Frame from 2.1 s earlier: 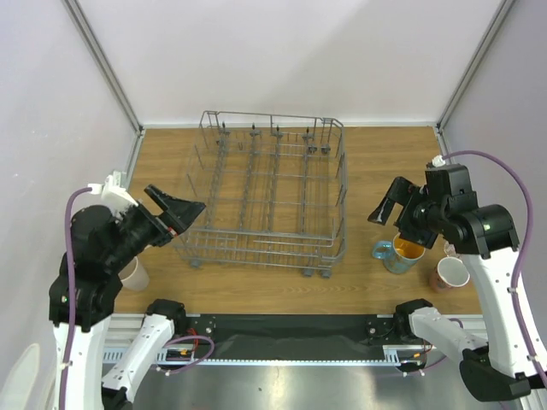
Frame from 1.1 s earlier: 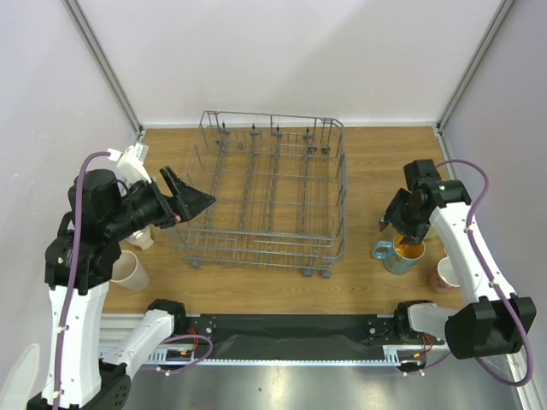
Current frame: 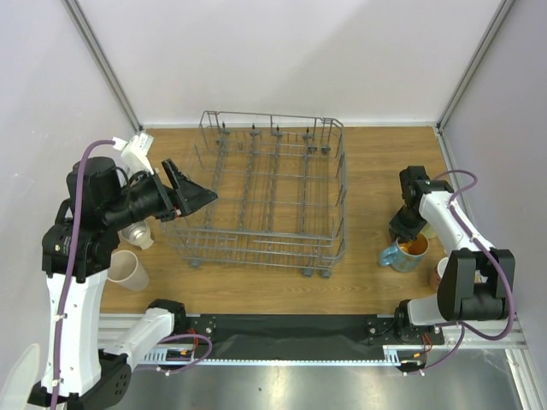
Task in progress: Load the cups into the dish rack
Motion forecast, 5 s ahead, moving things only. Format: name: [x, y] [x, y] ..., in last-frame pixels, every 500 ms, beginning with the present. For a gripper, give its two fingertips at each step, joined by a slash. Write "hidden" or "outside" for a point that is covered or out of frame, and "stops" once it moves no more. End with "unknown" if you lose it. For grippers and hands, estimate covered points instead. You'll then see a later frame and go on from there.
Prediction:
blue butterfly mug: [406, 253] [406, 220] [378, 162] [325, 133] [294, 132] [281, 135] [274, 140] [269, 143] [249, 138] [238, 135] hidden
robot's left gripper: [199, 198]/[216, 193] [206, 195]/[221, 190] [228, 173]/[234, 162] [263, 164]/[263, 151] [281, 169]/[283, 153] [286, 166]/[288, 153] [284, 165]/[285, 154] [277, 166]/[278, 162] [251, 165]/[255, 162] [238, 150]/[243, 148] [230, 133]/[236, 132]
robot's right gripper: [396, 241]/[398, 243] [397, 217]/[399, 218] [381, 152]/[382, 153] [323, 120]/[324, 121] [296, 128]/[296, 129] [286, 132]/[286, 133] [279, 137]/[279, 137] [274, 144]/[275, 145] [311, 164]/[328, 174] [351, 189]/[374, 195] [373, 172]/[407, 176]

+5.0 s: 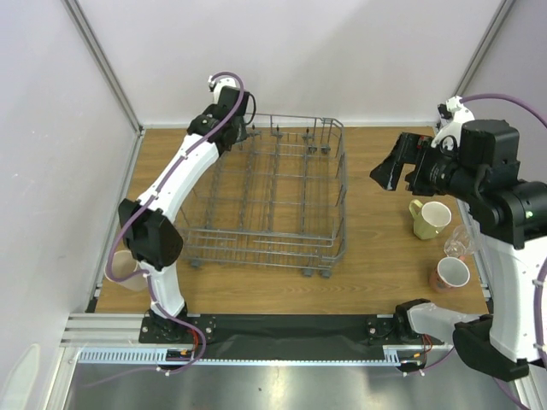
pale yellow mug: [430, 220] [430, 220] [430, 220] [430, 220] [430, 220] [430, 220] [430, 220] [430, 220] [430, 220] [429, 220] [413, 200]
robot's left gripper: [230, 133]/[236, 132] [221, 137]/[227, 136] [221, 148]/[226, 146] [225, 155]/[229, 153] [225, 162]/[231, 161] [223, 161]/[244, 154] [224, 149]/[250, 138] [213, 180]/[240, 176] [205, 182]/[234, 182] [202, 178]/[232, 179] [207, 179]/[235, 176]
robot's right gripper: [373, 172]/[407, 176] [383, 170]/[419, 173] [388, 167]/[423, 172] [388, 165]/[423, 171] [388, 164]/[423, 171] [386, 163]/[420, 170] [390, 179]/[418, 196] [427, 188]/[441, 214] [429, 194]/[437, 214] [428, 207]/[432, 218] [414, 201]/[415, 203]

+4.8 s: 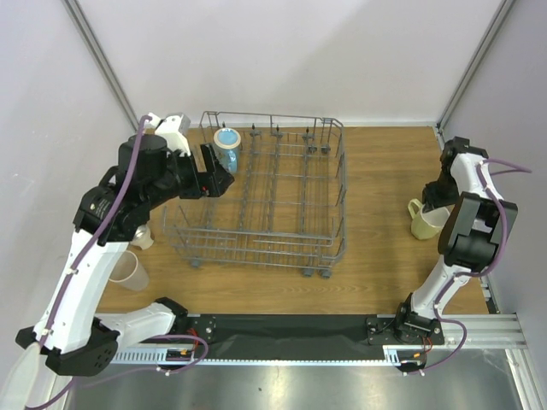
pale yellow mug: [428, 220] [384, 161] [357, 164] [360, 177] [362, 178] [362, 174] [357, 175] [352, 176] [350, 176] [348, 175] [333, 171]
robot's left gripper: [203, 178]/[232, 177] [247, 175]/[262, 164] [312, 198]/[315, 182] [345, 205]/[349, 189] [356, 202]/[358, 191] [363, 197]/[364, 191] [363, 195]/[364, 191] [355, 201]/[356, 196] [355, 203]/[359, 195] [354, 199]/[355, 196] [332, 193]/[334, 191]
robot's right gripper: [425, 210]/[426, 212] [378, 148]/[379, 150] [355, 162]/[355, 162] [362, 179]/[362, 178] [361, 182]/[362, 181] [361, 175]/[361, 174] [357, 173]/[357, 172] [351, 180]/[352, 179] [350, 182]/[351, 181] [350, 188]/[355, 181] [349, 192]/[360, 186]

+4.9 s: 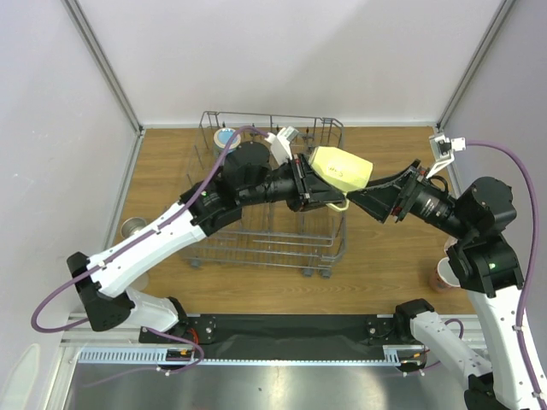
pale yellow mug: [340, 174] [285, 151] [237, 161] [215, 172] [215, 180] [214, 188] stops
robot's left gripper: [341, 197]/[343, 195] [286, 173]/[290, 172] [217, 169]/[221, 168] [215, 182]/[218, 181] [214, 193]/[217, 192] [212, 197]/[217, 196] [210, 198]/[225, 191] [209, 187]/[234, 173] [237, 172]/[261, 159] [256, 169]/[277, 158] [254, 167]/[274, 158]
robot's right gripper: [348, 192]/[357, 185] [362, 199]/[381, 198] [369, 202]/[391, 202] [369, 196]/[393, 197] [369, 195]/[393, 197] [368, 193]/[392, 195] [367, 190]/[391, 192] [366, 183]/[389, 191] [413, 193]/[433, 213] [445, 206]/[461, 226] [449, 220]/[463, 239]

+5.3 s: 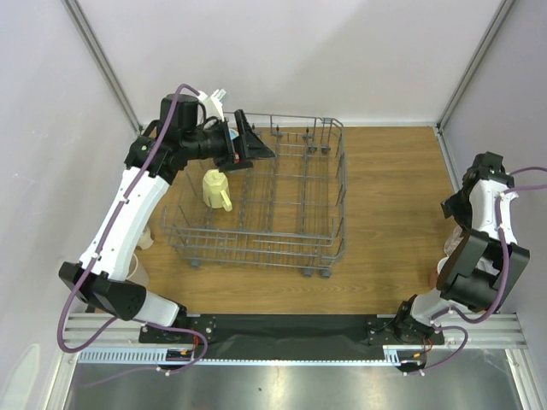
clear glass tumbler: [458, 243] [458, 243] [442, 216] [370, 138] [321, 128] [313, 144] [316, 157] [314, 158] [313, 163] [299, 159] [275, 145]
robot's left gripper: [253, 164]/[273, 155] [252, 163]/[272, 153] [257, 165]/[275, 155] [264, 156]/[277, 142] [290, 147]/[303, 136] [291, 143]/[306, 136] [293, 147]/[305, 142] [294, 147]/[305, 142] [300, 151]/[310, 146] [285, 154]/[302, 151] [254, 137]/[278, 135]
robot's right gripper: [449, 219]/[464, 236] [448, 230]/[456, 238] [437, 211]/[438, 212] [372, 128]/[372, 129] [333, 119]/[333, 120] [323, 134]/[322, 135] [325, 150]/[324, 151] [323, 152]/[322, 152] [322, 152]/[321, 152] [321, 156]/[321, 168] [365, 177]/[379, 190]

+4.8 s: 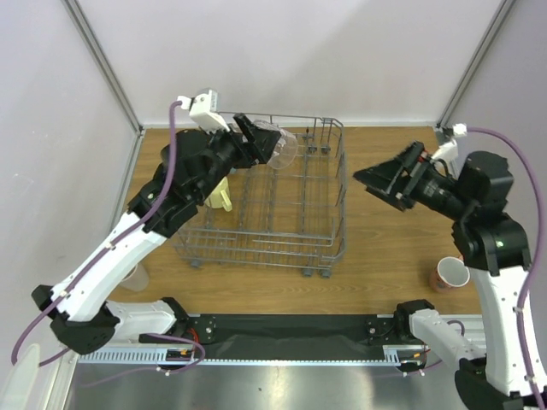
clear glass tumbler: [275, 144] [274, 147] [275, 147] [276, 150] [277, 153] stops
robot's left gripper: [255, 135]/[277, 132] [258, 137]/[282, 137] [262, 135]/[284, 135] [261, 140]/[281, 139] [267, 145]/[286, 144] [268, 148]/[289, 147] [268, 156]/[294, 154] [265, 130]/[293, 126] [259, 141]/[287, 137] [256, 145]/[284, 141] [252, 149]/[280, 145]
robot's right gripper: [354, 173]/[366, 185] [374, 156]/[394, 170] [389, 153]/[413, 168] [395, 153]/[419, 169] [394, 153]/[417, 168] [392, 154]/[415, 169] [392, 156]/[415, 171] [416, 195]/[439, 217] [423, 224]/[446, 246] [430, 245]/[454, 267] [432, 251]/[454, 272]

